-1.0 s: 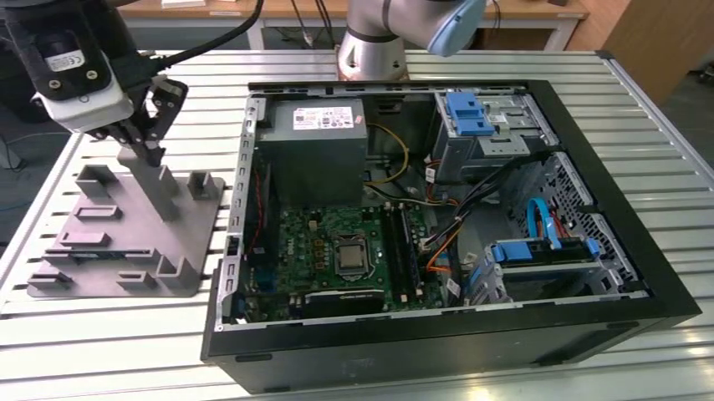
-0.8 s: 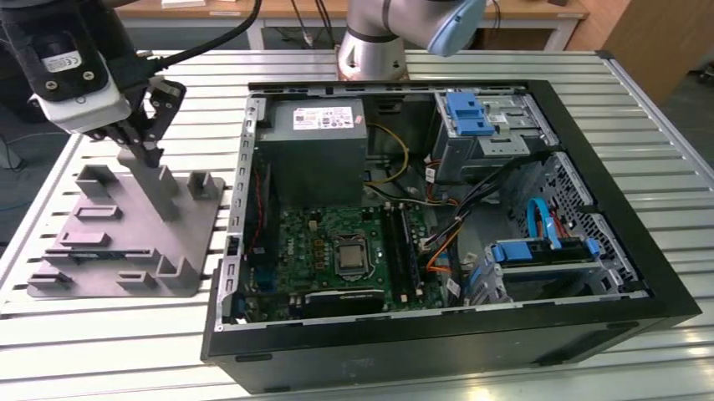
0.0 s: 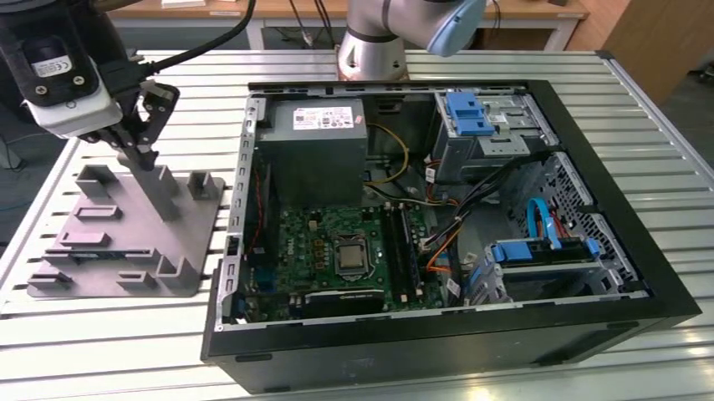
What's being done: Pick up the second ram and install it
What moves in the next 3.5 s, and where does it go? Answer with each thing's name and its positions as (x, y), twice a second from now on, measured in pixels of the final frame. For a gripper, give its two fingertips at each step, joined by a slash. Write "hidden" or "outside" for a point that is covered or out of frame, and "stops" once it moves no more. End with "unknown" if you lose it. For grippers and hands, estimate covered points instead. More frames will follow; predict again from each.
gripper: (152, 171)/(152, 171) (147, 171)/(147, 171) (134, 173)/(134, 173) (133, 175)/(133, 175) (133, 175)/(133, 175) (131, 177)/(131, 177) (131, 183)/(131, 183) (121, 190)/(121, 190)

